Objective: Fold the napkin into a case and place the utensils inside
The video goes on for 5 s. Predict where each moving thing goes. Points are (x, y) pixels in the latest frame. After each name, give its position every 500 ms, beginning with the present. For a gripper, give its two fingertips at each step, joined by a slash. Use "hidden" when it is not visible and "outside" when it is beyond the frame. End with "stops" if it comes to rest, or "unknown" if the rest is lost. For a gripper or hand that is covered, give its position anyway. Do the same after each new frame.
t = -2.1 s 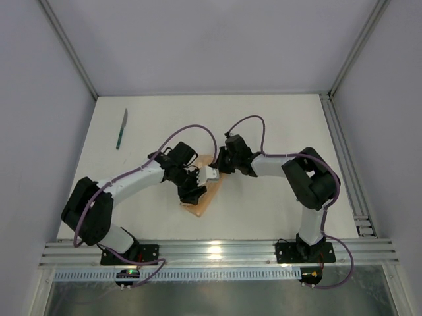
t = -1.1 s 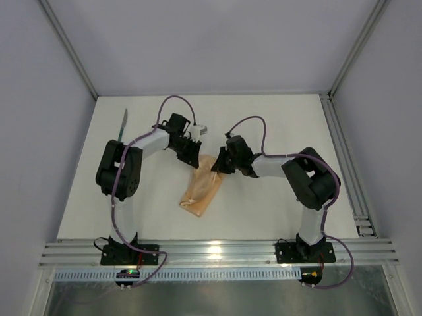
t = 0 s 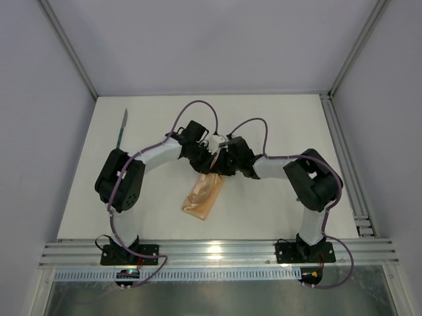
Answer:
robot's left gripper: (209, 173)/(209, 173) (207, 174)/(209, 177) (209, 168)/(214, 174) (214, 170)/(214, 170) (216, 174)/(217, 175) (200, 151)/(207, 156) (205, 158)/(211, 161) (213, 164)/(213, 164) (218, 167)/(218, 167) stops
robot's right gripper: (211, 171)/(213, 172) (216, 170)/(218, 170) (218, 171)/(218, 171) (218, 171)/(218, 171) (218, 170)/(219, 171) (219, 171)/(219, 171) (219, 171)/(219, 171) (219, 171)/(219, 171) (218, 170)/(220, 170) (224, 166)/(229, 166) (229, 168)/(234, 169)

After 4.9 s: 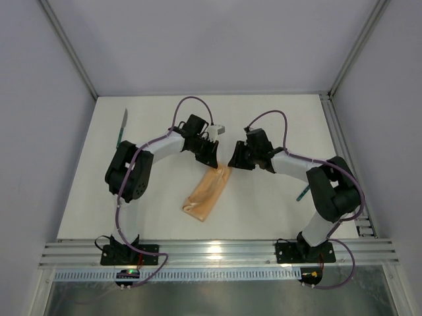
robot's left gripper: (217, 167)/(217, 167) (219, 169)/(219, 169) (224, 170)/(224, 170) (223, 172)/(223, 172) (226, 170)/(226, 170) (228, 170)/(228, 170) (229, 170)/(229, 170) (229, 169)/(230, 169) (227, 165)/(231, 166) (208, 168)/(212, 172) (197, 209)/(198, 213)
robot's right gripper: (229, 165)/(235, 166) (229, 169)/(229, 169) (229, 169)/(229, 169) (231, 165)/(235, 166) (226, 171)/(230, 171) (223, 176)/(227, 176) (222, 174)/(227, 173) (227, 174)/(230, 173) (229, 172)/(229, 172) stops

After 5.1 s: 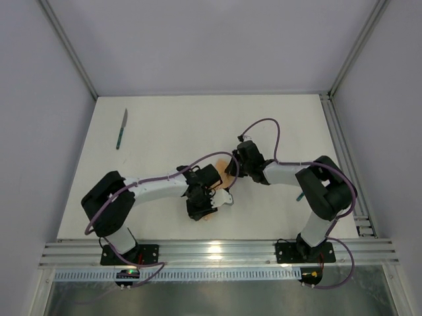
robot's left gripper: (197, 215)/(198, 219) (198, 214)/(198, 223) (206, 205)/(206, 213) (203, 200)/(203, 202) (205, 205)/(206, 207) (207, 205)/(207, 207) (207, 205)/(207, 207) (207, 205)/(207, 207) (207, 204)/(207, 206) (204, 192)/(205, 202) (209, 180)/(215, 190)
robot's right gripper: (227, 171)/(227, 171) (226, 171)/(226, 171) (226, 171)/(226, 171) (227, 171)/(227, 171) (229, 169)/(232, 169) (222, 160)/(230, 159) (227, 167)/(233, 166) (223, 168)/(229, 167) (224, 169)/(224, 168) (223, 171)/(223, 171) (225, 174)/(225, 174)

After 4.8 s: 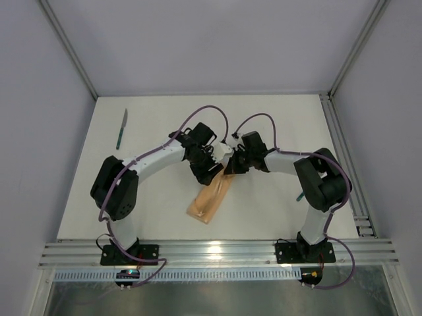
orange cloth napkin: (212, 193) (212, 196) (213, 196) (213, 197) (217, 198) (219, 198) (219, 199) (217, 200) (215, 201) stops
robot's left gripper: (204, 175)/(209, 185) (216, 183)/(222, 195) (217, 185)/(222, 194) (218, 185)/(223, 195) (223, 189)/(223, 189) (225, 189)/(225, 189) (225, 190)/(225, 191) (223, 191)/(224, 192) (222, 187)/(226, 199) (228, 191)/(230, 200) (228, 192)/(231, 203)
robot's right gripper: (225, 173)/(225, 173) (226, 175)/(226, 175) (229, 177)/(229, 177) (228, 177)/(228, 177) (232, 177)/(233, 177) (237, 177)/(241, 177) (234, 175)/(240, 175) (233, 177)/(235, 177) (233, 179)/(233, 179) stops

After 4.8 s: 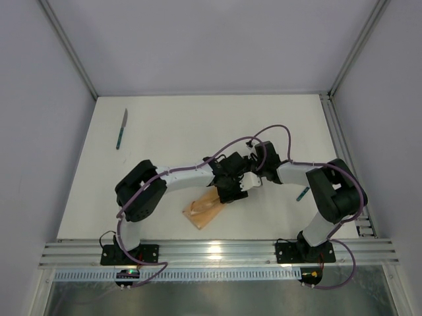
orange cloth napkin: (214, 202) (214, 203) (213, 203) (213, 203) (214, 200) (212, 194) (194, 188) (188, 188) stops
robot's left gripper: (228, 191)/(230, 202) (229, 186)/(233, 196) (228, 186)/(234, 197) (231, 187)/(237, 197) (218, 197)/(220, 207) (184, 217)/(184, 226) (165, 184)/(170, 194) (189, 180)/(193, 193) (186, 168)/(193, 179) (153, 175)/(168, 188) (150, 180)/(163, 190)
robot's right gripper: (233, 181)/(233, 181) (234, 183)/(234, 183) (235, 183)/(235, 183) (236, 184)/(236, 184) (237, 182)/(237, 182) (233, 181)/(233, 181) (213, 183)/(213, 183) (208, 180)/(208, 180) (212, 181)/(212, 181) stops

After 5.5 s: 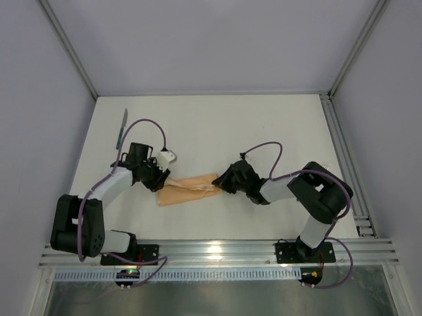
orange cloth napkin: (188, 190) (188, 190) (189, 191) (190, 195) (192, 198) (192, 199) (190, 194) (188, 188) (191, 184) stops
robot's left gripper: (158, 181)/(163, 187) (155, 178)/(163, 192) (162, 179)/(164, 185) (165, 194)/(165, 195) (167, 188)/(168, 204) (192, 198)/(192, 213) (195, 204)/(195, 208) (181, 181)/(182, 195) (198, 187)/(199, 203) (202, 192)/(203, 201) (204, 193)/(205, 202)
robot's right gripper: (214, 182)/(214, 182) (214, 183)/(214, 183) (214, 183)/(214, 183) (214, 183)/(214, 183) (215, 183)/(215, 183) (218, 185)/(218, 185) (217, 189)/(217, 189) (213, 194)/(213, 194) stops

